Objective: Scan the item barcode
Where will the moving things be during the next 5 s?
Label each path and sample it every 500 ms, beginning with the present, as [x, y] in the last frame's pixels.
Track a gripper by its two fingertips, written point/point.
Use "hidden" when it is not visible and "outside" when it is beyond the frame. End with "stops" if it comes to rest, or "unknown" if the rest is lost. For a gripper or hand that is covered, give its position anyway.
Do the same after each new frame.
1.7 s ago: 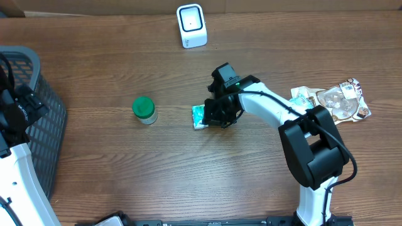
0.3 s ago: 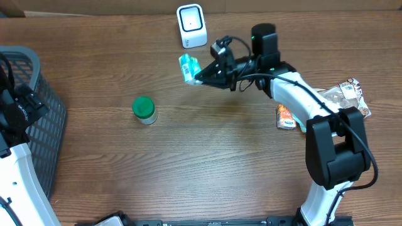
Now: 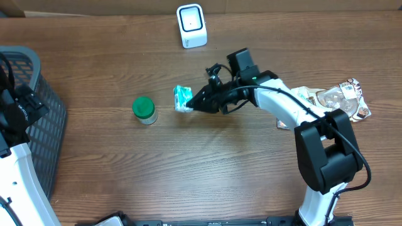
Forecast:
small teal tissue pack: [183, 99] [193, 33] [193, 6] [185, 11] hidden hidden hidden hidden hidden hidden [332, 116]
robot's right gripper: [189, 108]/[189, 108] [215, 62]/[215, 62] outside [196, 16]/[196, 15] [197, 25]/[197, 25] [206, 66]/[206, 65] [275, 92]/[275, 92] [315, 106]/[328, 119] [272, 85]/[299, 100] [156, 93]/[184, 85] [134, 110]/[158, 92]

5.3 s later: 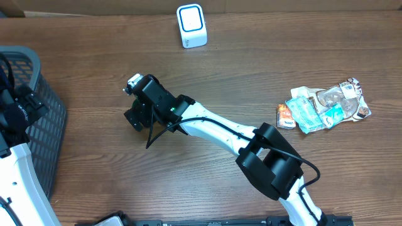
white jar with green lid: hidden [143, 110] [155, 114] [182, 112] [196, 117] [193, 120] [191, 120] stops
robot's right gripper: [130, 117]/[151, 98] [135, 118]/[151, 104] [147, 121]/[162, 108] [181, 121]/[192, 105] [198, 125]/[201, 107] [194, 128]/[194, 110] [197, 133]/[193, 115] [192, 134]/[186, 109] [183, 113]/[208, 102] [178, 104]/[208, 107] [178, 114]/[203, 116]

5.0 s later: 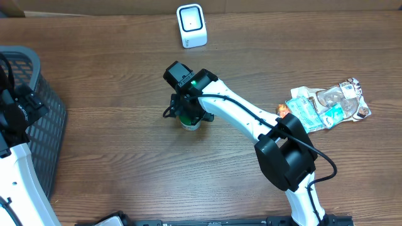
white jar with green lid: [190, 117] [190, 118] [191, 112] [193, 106] [194, 104] [192, 120] [200, 125] [201, 123] [200, 123] [200, 123] [201, 127]
robot's right gripper: [178, 114]/[203, 116] [183, 120]/[202, 119] [179, 120]/[196, 112] [191, 122]/[194, 111] [201, 108]/[203, 97] [190, 127]/[198, 111] [200, 134]/[209, 114] [181, 124]/[208, 112] [189, 122]/[219, 125] [193, 123]/[216, 124] [194, 131]/[213, 123]

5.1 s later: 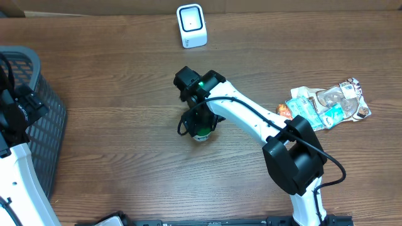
white jar with green lid: [201, 127] [193, 137] [180, 126] [214, 81] [221, 67] [193, 64] [194, 34] [196, 16] [196, 9] [187, 15] [172, 28]
robot's right gripper: [193, 134]/[211, 123] [187, 144]/[199, 131] [181, 123]/[190, 118] [231, 67]/[232, 64] [229, 67]/[229, 63] [185, 81]/[200, 69] [188, 39]/[202, 23] [195, 9]/outside [194, 23]/[200, 7] [185, 25]/[190, 9] [177, 32]/[180, 16]

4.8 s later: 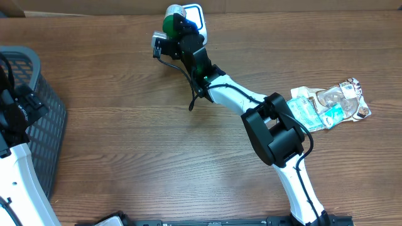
white jar with green lid: [174, 21] [169, 38] [176, 100] [219, 103] [263, 93] [283, 87] stops
robot's right gripper: [173, 31]/[177, 15] [166, 50]/[170, 33] [161, 104]/[175, 91] [207, 107]/[225, 101] [264, 83]/[282, 85] [273, 86]/[302, 89] [278, 61]/[314, 65] [309, 100]/[354, 100] [314, 106]/[360, 105] [325, 106]/[371, 106] [303, 111]/[341, 108]

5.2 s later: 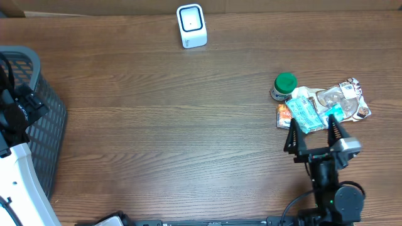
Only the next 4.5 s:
robot's left gripper: outside/[24, 108] outside/[24, 108] outside/[24, 108] outside/[24, 108] outside/[43, 106] outside/[47, 139] [61, 119]/[106, 113] [92, 125]/[130, 124] [101, 134]/[136, 135] [101, 134]/[136, 135]
robot's right gripper: [293, 120]/[327, 116] [283, 128]/[314, 125] stops

